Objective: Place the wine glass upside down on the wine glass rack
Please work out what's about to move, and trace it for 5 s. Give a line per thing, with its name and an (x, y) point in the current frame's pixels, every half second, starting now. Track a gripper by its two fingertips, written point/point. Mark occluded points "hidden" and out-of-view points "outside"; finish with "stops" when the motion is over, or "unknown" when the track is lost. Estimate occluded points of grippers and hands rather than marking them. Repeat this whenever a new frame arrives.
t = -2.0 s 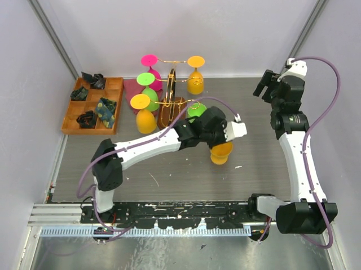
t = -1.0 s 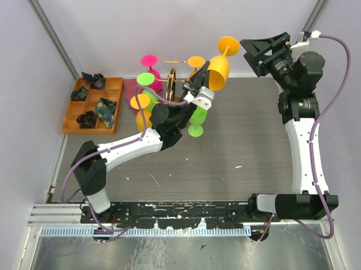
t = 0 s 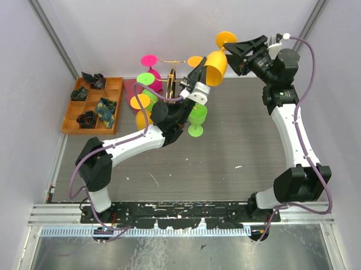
orange wine glass: (218, 61) (216, 61) (214, 60) (225, 47) (234, 71) (230, 99) (220, 126) (205, 130) (195, 127) (190, 122) (189, 118)
robot's left gripper: (207, 58)/(207, 58) (206, 58)/(206, 58) (201, 55)/(209, 59) (186, 68)/(204, 77) (158, 54)/(179, 57) (141, 47)/(162, 48) (140, 49)/(161, 49) (141, 53)/(161, 53) (138, 53)/(158, 53) (133, 51)/(154, 51) (132, 50)/(153, 50)
robot's right gripper: (224, 45)/(224, 56) (217, 47)/(217, 53) (217, 45)/(216, 48) (229, 28)/(229, 30) (239, 56)/(241, 56) (237, 79)/(240, 79) (217, 114)/(219, 113) (200, 120)/(202, 119) (193, 117)/(195, 116) (187, 112)/(190, 110) (188, 107)/(190, 106)

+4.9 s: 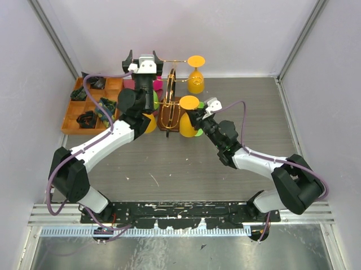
green wine glass: (197, 118) (200, 115) (201, 115) (202, 116) (202, 116) (202, 116) (202, 116) (202, 116) (202, 116) (205, 114) (209, 111)
robot's left gripper: (132, 51)/(153, 50) (133, 50)/(153, 49) (133, 50)/(154, 50) (133, 50)/(153, 50) (132, 50)/(153, 50) (143, 41)/(165, 45) (171, 36)/(189, 51) (172, 62)/(187, 76) (167, 64)/(183, 77) (166, 65)/(183, 78) (165, 63)/(183, 75)
robot's right gripper: (187, 108)/(189, 107) (192, 105)/(194, 104) (195, 108)/(197, 107) (189, 115)/(191, 114) (191, 118)/(199, 114) (203, 126)/(217, 121) (231, 108)/(249, 112) (219, 103)/(234, 106) (209, 102)/(221, 103) (208, 109)/(214, 109) (218, 106)/(218, 106)

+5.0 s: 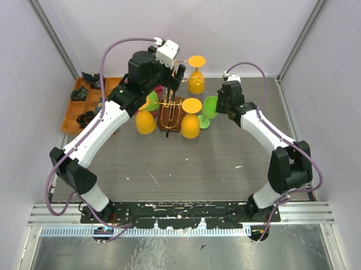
green wine glass: (209, 111) (234, 84) (232, 64) (217, 66) (205, 64) (203, 64) (200, 61) (198, 58) (197, 60) (204, 80) (206, 84)
robot's left gripper: (164, 63)/(183, 74) (164, 54)/(184, 60) (168, 59)/(186, 62) (167, 52)/(175, 43) (173, 54)/(184, 52) (180, 56)/(182, 56) (181, 56)/(181, 56) (176, 45)/(176, 45) (169, 45)/(169, 45) (185, 63)/(185, 63) (191, 67)/(191, 67)
robot's right gripper: (220, 106)/(220, 106) (252, 81)/(252, 81) (246, 63)/(246, 63) (233, 61)/(233, 61) (221, 58)/(222, 58) (219, 58)/(219, 58) (219, 60)/(222, 58) (216, 76)/(230, 67) (223, 75)/(241, 64) (200, 67)/(212, 55) (191, 75)/(200, 64)

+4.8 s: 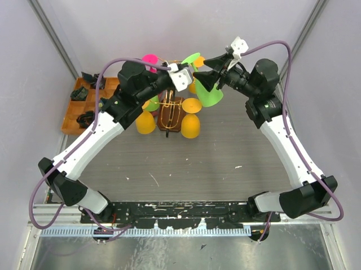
green wine glass: (205, 84) (207, 85) (210, 85) (214, 82) (221, 81) (221, 94) (212, 101) (205, 102) (198, 100) (195, 96) (196, 94)
robot's left gripper: (188, 65)/(188, 65) (195, 69)/(195, 69) (198, 69)/(198, 69) (192, 51)/(199, 67) (147, 30)/(166, 40) (135, 24)/(156, 29) (140, 27)/(161, 31) stops
robot's right gripper: (193, 73)/(203, 62) (194, 74)/(199, 68) (197, 75)/(200, 71) (201, 69)/(203, 68) (219, 63)/(221, 62) (215, 80)/(217, 79) (208, 87)/(209, 86) (200, 91)/(201, 90) (194, 89)/(195, 88) (188, 86)/(189, 85) (193, 83)/(195, 82)

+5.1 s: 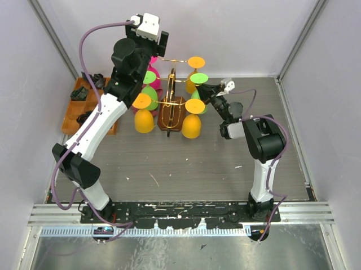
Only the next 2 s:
robot's left gripper: (142, 26)/(163, 32) (141, 26)/(163, 32) (138, 25)/(162, 32) (114, 22)/(140, 22) (105, 36)/(129, 34)
robot's right gripper: (196, 84)/(198, 83) (196, 87)/(197, 86) (194, 100)/(202, 95) (212, 91)/(228, 86) (233, 73)/(255, 72)

